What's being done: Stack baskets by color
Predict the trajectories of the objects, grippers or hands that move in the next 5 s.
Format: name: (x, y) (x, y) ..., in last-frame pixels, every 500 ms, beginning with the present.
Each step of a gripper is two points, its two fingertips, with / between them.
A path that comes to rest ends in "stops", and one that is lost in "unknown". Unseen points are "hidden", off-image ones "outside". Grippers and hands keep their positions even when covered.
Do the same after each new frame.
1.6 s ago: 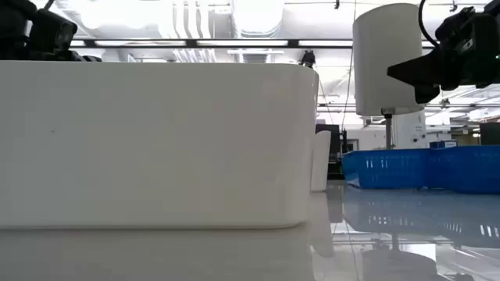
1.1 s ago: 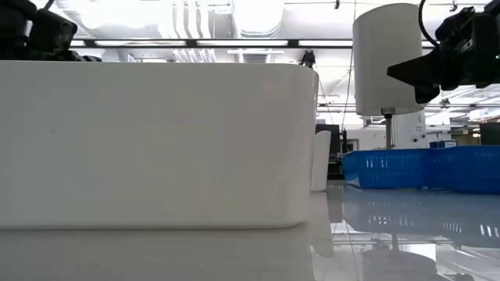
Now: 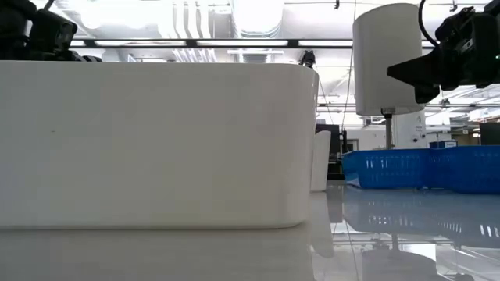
robot's left gripper: (127, 85)/(126, 85) (127, 85)/(126, 85) (127, 85)/(126, 85) (128, 53)/(127, 52) (125, 21)/(124, 19) (134, 27)/(133, 24) (130, 13)/(129, 11) (125, 5)/(124, 2) stops
robot's right gripper: (387, 88)/(387, 88) (387, 88)/(387, 88) (387, 87)/(387, 88) (388, 85)/(388, 85) (387, 30)/(387, 30) (376, 6)/(376, 6) (315, 11)/(315, 11) (315, 59)/(315, 59) (395, 83)/(394, 83) (402, 135)/(391, 133) (388, 163)/(381, 158)

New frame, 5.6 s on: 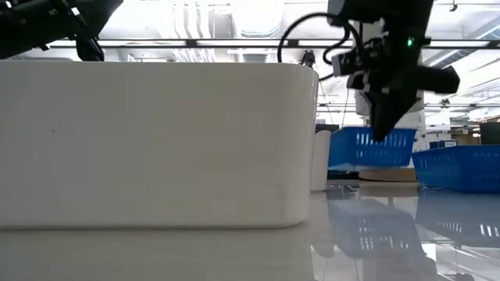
blue plastic basket: (370, 148) (414, 112) (450, 116) (461, 136) (466, 146) (467, 148) (467, 152) (467, 153) (466, 163) stops
robot's left gripper: (124, 4)/(123, 1) (124, 4)/(123, 1) (125, 5)/(124, 2) (125, 6)/(124, 3) (125, 6)/(124, 3) (125, 6)/(124, 3) (125, 6)/(124, 3) (126, 7)/(125, 4) (126, 7)/(125, 4) (138, 5)/(137, 1) outside
robot's right gripper: (376, 140)/(376, 140) (421, 91)/(421, 91) (476, 107)/(475, 107) (487, 116)/(480, 114) (446, 85)/(442, 85) (423, 112)/(423, 112) (418, 123)/(418, 123) (414, 122)/(414, 122) (405, 120)/(405, 120) (361, 72)/(361, 72) (360, 55)/(360, 55)

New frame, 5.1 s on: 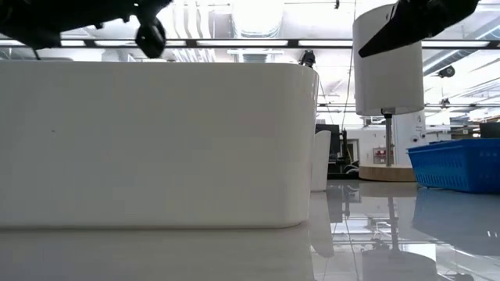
blue plastic basket: (466, 163) (466, 163) (466, 163) (466, 163) (466, 163) (457, 164) (452, 164) stops
blue plastic basket: (468, 169) (468, 169) (468, 169) (468, 169) (468, 169) (458, 168) (452, 168) stops
white plastic bin: hidden hidden hidden hidden hidden hidden (477, 82) (415, 54) (334, 63) (282, 81) (275, 103)
robot's right gripper: (361, 54)/(361, 54) (459, 63)/(459, 63) outside outside outside outside outside (428, 36)/(428, 36) (325, 57)/(325, 57) (274, 56)/(274, 56) (267, 84)/(267, 84)

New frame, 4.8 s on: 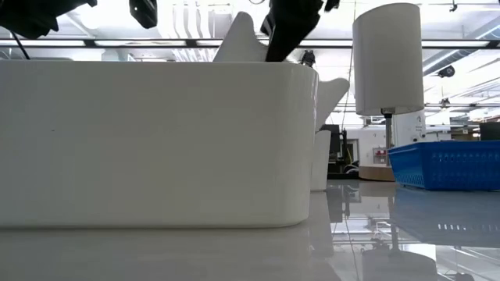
white plastic bin: (277, 91) (272, 122) (270, 134) stops
robot's left gripper: outside outside outside outside outside (268, 29)/(266, 20) (262, 102)/(261, 99) (258, 114)/(257, 114) (266, 98)/(266, 98) (270, 75)/(269, 70) (263, 112)/(259, 112)
robot's right gripper: (270, 71)/(270, 71) (265, 83)/(264, 85) (280, 61)/(278, 67) (319, 14)/(314, 20) (346, 5)/(341, 10) outside/(368, 5) (375, 2)/(369, 7) (375, 3)/(370, 8) (375, 7)/(370, 11) (375, 8)/(371, 12) (377, 11)/(373, 14)

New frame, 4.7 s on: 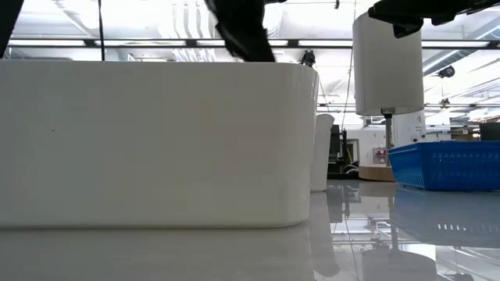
white plastic bin: (270, 133) (270, 133) (273, 124) (280, 112) (282, 106) (273, 113) (271, 113) (271, 113) (272, 122) (273, 134) (274, 145)
robot's left gripper: (277, 72)/(276, 64) (265, 119)/(262, 120) (261, 121)/(261, 121) (280, 86)/(280, 86) (277, 94)/(277, 94) (269, 105)/(269, 105) (266, 101)/(266, 101) (265, 103)/(265, 103) (266, 97)/(267, 95) (240, 70)/(239, 66) (212, 85)/(212, 82)
robot's right gripper: (375, 8)/(371, 12) (377, 11)/(373, 15) (377, 11)/(373, 14) (378, 11)/(374, 15) (383, 6)/(378, 10) (382, 5)/(377, 9) (382, 6)/(378, 10) (382, 6)/(378, 10) (382, 6)/(378, 10) (377, 27)/(373, 31) (331, 76)/(331, 77)

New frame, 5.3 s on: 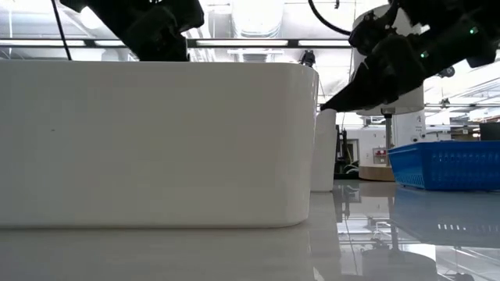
robot's left gripper: (206, 96)/(206, 93) (206, 85)/(207, 80) (120, 128)/(131, 126) (127, 147)/(138, 147) (133, 156)/(133, 156) (123, 114)/(123, 114) (124, 99)/(124, 99) (116, 111)/(116, 111) (120, 124)/(120, 124) (118, 126)/(117, 127) (117, 127)/(114, 129)
robot's right gripper: (321, 110)/(321, 110) (317, 110)/(317, 110) (331, 61)/(331, 61) (339, 64)/(339, 64) (338, 64)/(338, 64) (341, 73)/(341, 73) stops

